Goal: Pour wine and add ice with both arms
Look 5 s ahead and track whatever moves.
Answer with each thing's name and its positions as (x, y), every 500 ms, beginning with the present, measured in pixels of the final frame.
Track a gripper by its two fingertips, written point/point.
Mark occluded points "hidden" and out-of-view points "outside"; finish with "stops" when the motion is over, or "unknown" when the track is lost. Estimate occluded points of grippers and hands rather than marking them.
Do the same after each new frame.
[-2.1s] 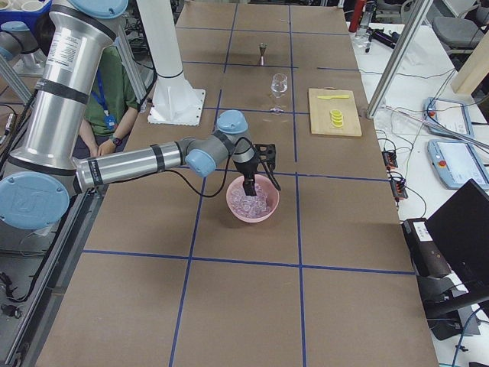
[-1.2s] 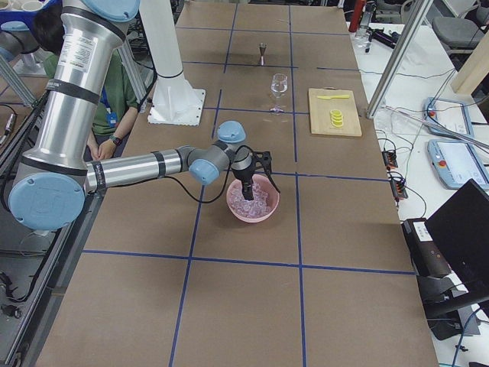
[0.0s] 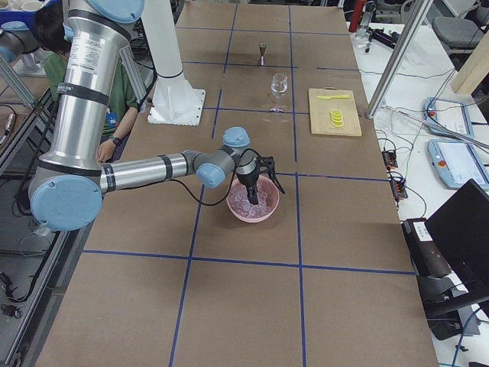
clear ice cube: (251, 200) (251, 200) (250, 200) (250, 198) (251, 193) (265, 158) (278, 124) (282, 103) (285, 84) (286, 73) (284, 75)
robot's right gripper: (255, 194)/(256, 205) (253, 192)/(254, 203) (252, 193)/(253, 202) (252, 193)/(253, 201) (253, 189)/(254, 193) (262, 156)/(262, 160) (280, 117)/(280, 121) (281, 87)/(281, 90) (283, 73)/(283, 76) stops

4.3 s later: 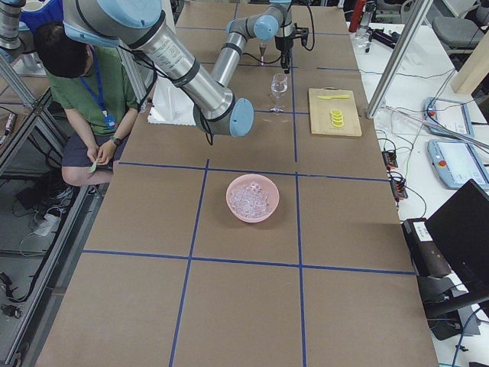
clear ice cube: (287, 73) (285, 74) (282, 76) (280, 78) (280, 84) (279, 89) (279, 89) hidden hidden hidden (279, 89)
robot's right gripper: (287, 73)/(287, 75) (286, 74)/(286, 76) (283, 75)/(282, 78) (282, 75)/(281, 80) (282, 68)/(280, 79) (289, 76)/(289, 88) (297, 106)/(301, 119) (293, 147)/(298, 162) (275, 185)/(281, 204) (250, 220)/(252, 243) (234, 237)/(233, 263)

